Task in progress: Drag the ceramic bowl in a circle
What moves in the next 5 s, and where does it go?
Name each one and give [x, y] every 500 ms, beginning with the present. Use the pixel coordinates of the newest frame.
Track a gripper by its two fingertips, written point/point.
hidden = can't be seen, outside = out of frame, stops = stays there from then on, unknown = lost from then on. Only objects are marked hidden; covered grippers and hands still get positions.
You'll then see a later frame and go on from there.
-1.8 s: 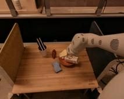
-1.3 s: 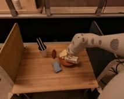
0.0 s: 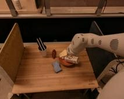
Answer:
robot's right gripper: [74, 55]/[61, 58] [77, 55]/[64, 57] [77, 49]/[65, 52] [77, 48]/[66, 51] [88, 45]/[76, 49] [87, 44]/[76, 48] [88, 46]/[77, 50] [88, 44]/[76, 48] [84, 44]/[73, 47] [83, 46]/[73, 48] [78, 53]/[68, 54]

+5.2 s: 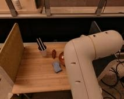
reddish-brown ceramic bowl: [68, 59] [68, 59] [68, 59] [68, 59] [67, 59] [63, 59] [60, 60] [65, 60] [67, 58] [63, 58] [60, 60]
white labelled bottle: [71, 59] [71, 59] hidden hidden hidden [64, 63] [61, 64] [67, 64] hidden [62, 63] [60, 65]
blue sponge: [57, 67] [57, 67] [57, 67] [57, 67] [57, 67] [56, 69] [55, 71] [55, 71] stops
robot's right gripper: [78, 55]/[68, 56] [78, 55]/[68, 56] [79, 55]/[69, 57] [78, 57]/[69, 58] [74, 60]/[70, 60] [69, 60]/[69, 60] [67, 58]/[66, 58] [72, 59]/[72, 59] [74, 56]/[74, 56] [69, 56]/[68, 56] [66, 57]/[66, 58]

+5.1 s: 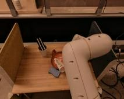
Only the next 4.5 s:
reddish-brown ceramic bowl: [60, 60] [64, 60] [66, 57] [61, 58] [62, 62] [69, 63] [67, 58] [59, 58] [61, 60] [62, 60]
white labelled bottle: [60, 65] [62, 66] hidden [62, 63] [62, 66] [68, 67] hidden [59, 63] [60, 65] [62, 63]
robot's right gripper: [67, 58]/[66, 58] [73, 60]/[72, 60] [72, 55]/[72, 55] [67, 55]/[66, 55] [68, 60]/[68, 60] [75, 61]/[75, 61] [73, 57]/[73, 57] [67, 55]/[65, 56] [71, 57]/[64, 58] [73, 55]/[64, 57]

